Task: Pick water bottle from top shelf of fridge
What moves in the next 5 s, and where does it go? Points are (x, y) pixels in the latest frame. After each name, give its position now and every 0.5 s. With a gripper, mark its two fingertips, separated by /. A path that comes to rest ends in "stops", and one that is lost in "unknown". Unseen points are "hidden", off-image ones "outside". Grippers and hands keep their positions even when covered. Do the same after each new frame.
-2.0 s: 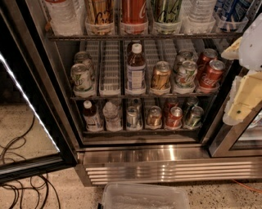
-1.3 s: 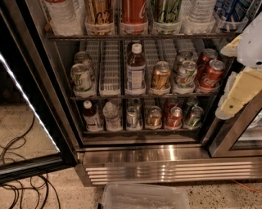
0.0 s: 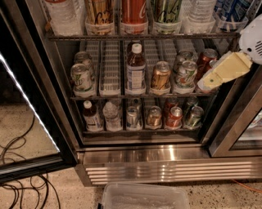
robot gripper with yellow fingers: (201, 86)/(242, 33) (197, 74)/(246, 26) (195, 62)/(247, 22) (191, 51)/(247, 18) (188, 40)/(246, 14) (181, 33)/(239, 10) (183, 23)/(242, 4) (189, 14)/(247, 1) (192, 4)/(251, 0) (193, 2)/(249, 0) (193, 0)/(248, 0)

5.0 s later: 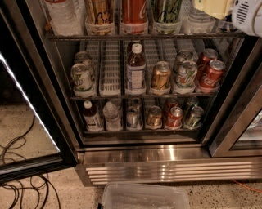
robot gripper with yellow fingers: (193, 0)/(248, 0) (190, 4)/(244, 1) (187, 8)/(240, 2) (186, 10)/(238, 3) (189, 6)/(239, 2) (191, 1)/(241, 0) (188, 0)/(237, 0) (184, 2)/(233, 2) (183, 3)/(231, 3) (181, 4)/(229, 4) (180, 7)/(226, 4)

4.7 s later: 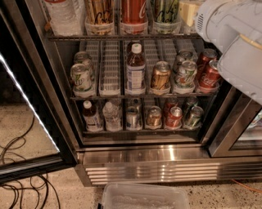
robot gripper with yellow fingers: (180, 5)/(228, 4) (180, 9)/(226, 4) (180, 12)/(223, 5) (180, 11)/(223, 4) (180, 10)/(224, 3) (181, 10)/(224, 3) (187, 9)/(222, 3) (192, 8)/(220, 4) (190, 4)/(218, 2) (189, 2)/(218, 0) (190, 6)/(220, 1)

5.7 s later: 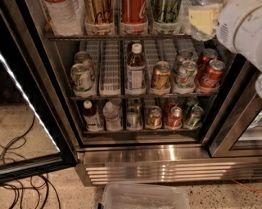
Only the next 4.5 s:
clear plastic water bottle: (207, 2) (208, 3) (196, 10) (172, 30) (158, 51) (153, 66) (149, 72) (146, 79) (143, 93) (139, 107)
robot gripper with yellow fingers: (190, 11)/(223, 2) (190, 15)/(224, 5) (177, 29)/(211, 17) (154, 50)/(187, 40) (139, 71)/(172, 64) (137, 85)/(169, 76) (135, 91)/(166, 81) (132, 97)/(163, 87) (129, 110)/(159, 101) (125, 123)/(154, 115)

